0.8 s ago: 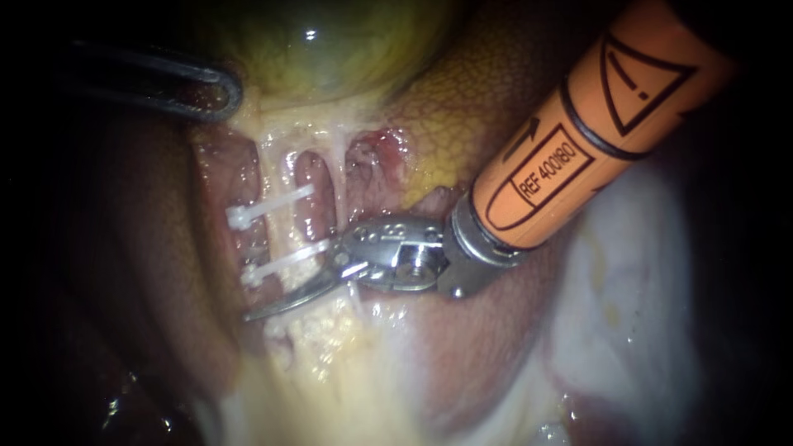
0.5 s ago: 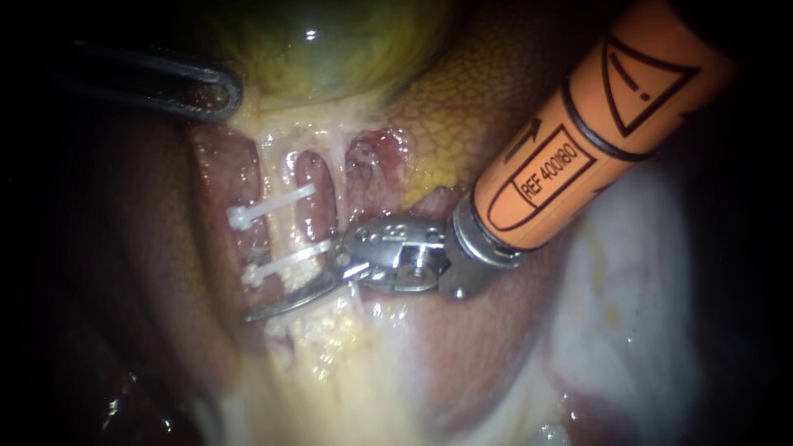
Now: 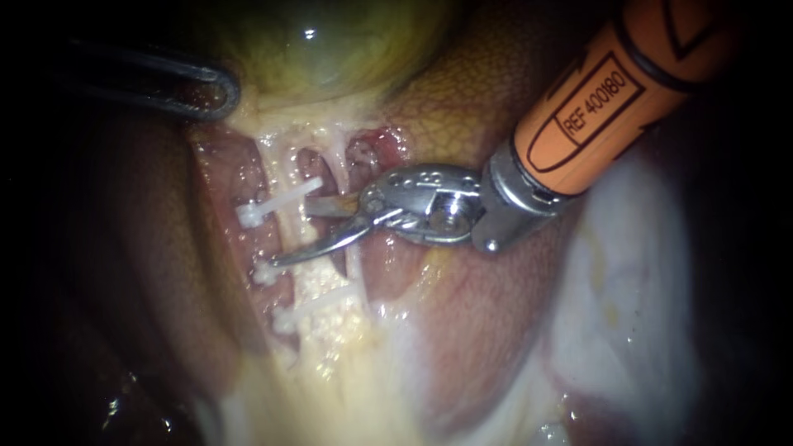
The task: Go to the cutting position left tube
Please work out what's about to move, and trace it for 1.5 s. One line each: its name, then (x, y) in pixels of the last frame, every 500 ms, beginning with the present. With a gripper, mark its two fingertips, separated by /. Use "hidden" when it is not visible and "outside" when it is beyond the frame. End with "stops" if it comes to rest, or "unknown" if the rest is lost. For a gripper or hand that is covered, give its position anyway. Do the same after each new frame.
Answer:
right gripper: (269, 263)/(271, 208) (252, 269)/(234, 211) (237, 274)/(202, 213) (232, 273)/(195, 211)

